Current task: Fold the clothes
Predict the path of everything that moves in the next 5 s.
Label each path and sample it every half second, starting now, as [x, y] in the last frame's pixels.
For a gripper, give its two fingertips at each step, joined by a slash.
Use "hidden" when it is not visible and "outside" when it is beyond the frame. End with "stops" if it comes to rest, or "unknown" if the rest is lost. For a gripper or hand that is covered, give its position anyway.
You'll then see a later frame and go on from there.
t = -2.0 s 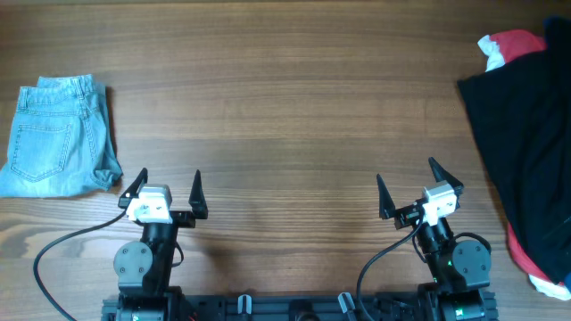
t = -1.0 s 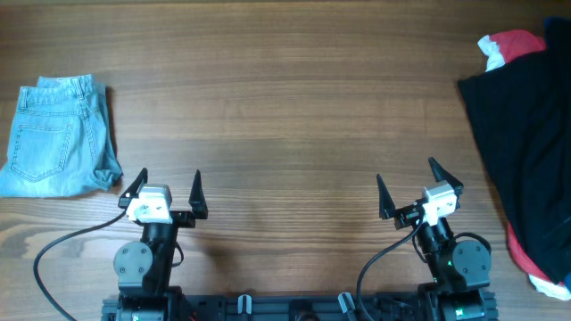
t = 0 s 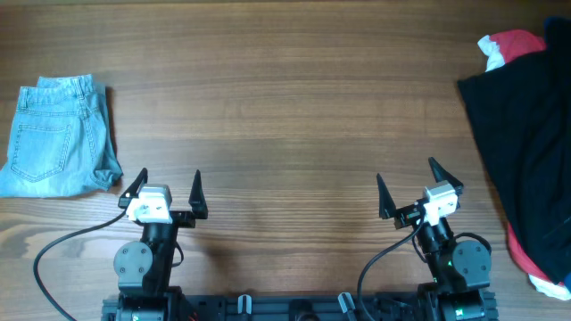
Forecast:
black shorts: [534, 143] [534, 143] [534, 143] [534, 143] [531, 143] [462, 125] [451, 125] [449, 125] [443, 125] [308, 187] [412, 132]
robot's left gripper: [147, 169]/[196, 172] [157, 175]/[201, 170] [165, 172]/[208, 162] [165, 165]/[208, 156] stops
robot's right gripper: [381, 176]/[428, 159] [389, 147]/[435, 143] [426, 81]/[472, 84] [458, 105]/[488, 112] [469, 96]/[469, 96] [279, 47]/[299, 40] [366, 143]/[413, 138] [360, 195]/[400, 194] [364, 196]/[364, 196] [226, 191]/[226, 191] [492, 127]/[492, 128]

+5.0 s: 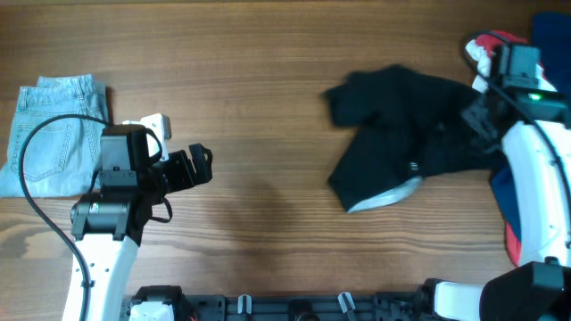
black shorts: [412, 132] [424, 136] [430, 139] [428, 146] [375, 157] [270, 149] [266, 147] stops
robot's left gripper: [167, 164]/[210, 155] [177, 158]/[217, 151] [297, 154]/[332, 161] [349, 183]/[370, 186] [253, 143]/[253, 143] [230, 179]/[264, 162] [255, 234]/[296, 241] [251, 252]/[251, 252] [251, 252]/[251, 252] [242, 238]/[242, 238] [242, 238]/[243, 237]
robot's right gripper: [492, 127]/[492, 128] [488, 171]/[494, 177] [483, 136]/[514, 164] [479, 132]/[513, 158] [476, 132]/[510, 157] [424, 111]/[459, 120] [324, 104]/[356, 98] [273, 79]/[303, 69] [288, 97]/[288, 97] [309, 62]/[331, 60] [291, 90]/[296, 89]

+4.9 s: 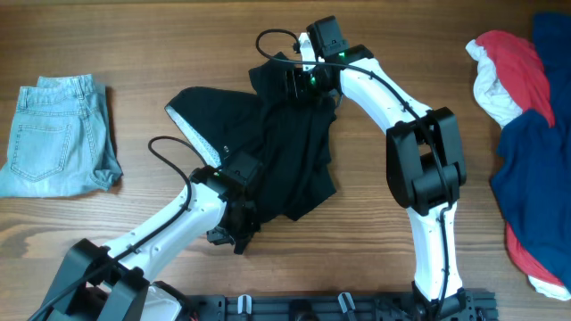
black shorts: [264, 145] [264, 145] [264, 145] [272, 129] [291, 88] [254, 98] [224, 116] [223, 116] [223, 116] [227, 111] [232, 103]
robot's left gripper: [242, 238]/[243, 237] [241, 238]/[243, 237] [241, 238]/[244, 237] [219, 164]/[219, 164] [144, 26]/[144, 26] [147, 4]/[148, 4] [163, 40]/[163, 40] [153, 44]/[154, 43] [153, 44]/[154, 44] [153, 44]/[155, 44] [155, 49]/[156, 49]
robot's right gripper: [282, 92]/[305, 89] [299, 77]/[317, 75] [292, 84]/[311, 83] [362, 33]/[362, 33] outside outside [341, 82]/[365, 78] [251, 154]/[270, 137] [250, 149]/[266, 134] [259, 148]/[259, 148] [285, 92]/[285, 92]

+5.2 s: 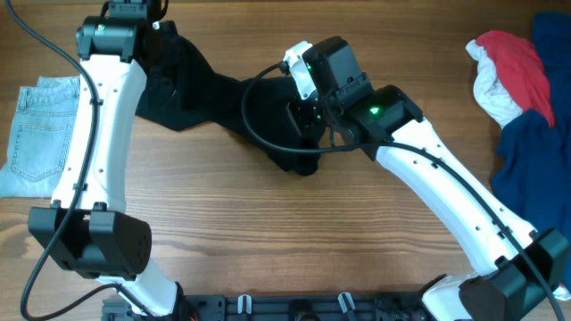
black shorts: [232, 103] [255, 104] [278, 106] [262, 85] [242, 76] [235, 76] [232, 79] [237, 82] [253, 91] [268, 100] [268, 112]
robot's left gripper: [157, 50]/[157, 50] [121, 32]/[121, 32] [137, 14]/[137, 14] outside [169, 28]/[169, 28] [166, 79]/[166, 79] [167, 84]/[167, 84] [167, 84]/[167, 84] [167, 90]/[167, 90] [180, 117]/[180, 117] [201, 184]/[202, 184]
robot's right gripper: [294, 100]/[294, 100] [426, 22]/[427, 22] outside outside [495, 23]/[499, 24] [340, 83]/[352, 82] [285, 98]/[303, 96] [276, 113]/[295, 110] [359, 102]/[359, 102] [411, 106]/[412, 106] [372, 144]/[386, 146]

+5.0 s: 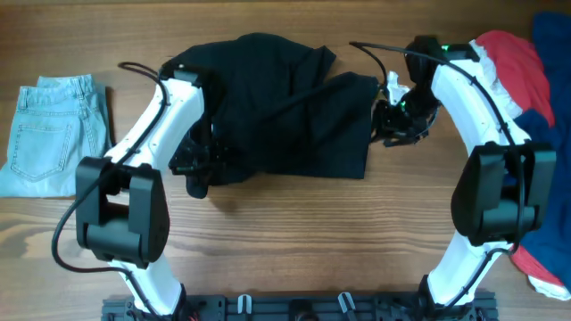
black shorts: [268, 112] [268, 115] [269, 122] [272, 131] [275, 139] [278, 147] [280, 154] [282, 160] [278, 157] [271, 145] [271, 145]
robot's left gripper: [201, 186]/[201, 186] [200, 188]/[200, 188] [196, 195]/[196, 195] [199, 191]/[200, 191] [199, 194]/[199, 194] [198, 229]/[198, 229] [181, 215]/[208, 210] [156, 114]/[173, 103] [185, 81]/[185, 81] [190, 122]/[202, 114] [225, 153]/[240, 149]
robot's right gripper: [369, 142]/[385, 145] [358, 149]/[359, 149] [417, 168]/[417, 168] [377, 164]/[396, 170] [383, 189]/[383, 189] [394, 219]/[394, 219] [397, 216]/[405, 220] [386, 172]/[403, 178] [384, 174]/[401, 179] [370, 147]/[391, 150] [333, 76]/[353, 77]

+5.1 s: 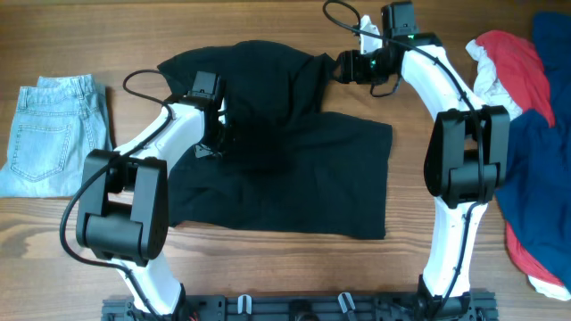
black shorts: [271, 145] [271, 145] [274, 142] [282, 132] [281, 134] [280, 135] [285, 137] [297, 144] [302, 147] stops
robot's left gripper: [225, 153]/[240, 149] [225, 153]/[240, 149] [225, 153]/[240, 149] [226, 152]/[241, 148] [224, 155]/[242, 150] [218, 150]/[243, 144] [217, 150]/[242, 144] [205, 181]/[234, 175] [187, 222]/[213, 195] [196, 219]/[213, 194] [194, 214]/[209, 193]
robot's right gripper: [329, 71]/[349, 72] [324, 70]/[339, 71] [326, 69]/[326, 69] [393, 3]/[421, 7] [376, 111]/[401, 115] [340, 59]/[367, 59] [370, 118]/[391, 123] [405, 115]/[437, 125] [394, 182]/[424, 199] [367, 199]/[389, 239] [366, 231]/[378, 264]

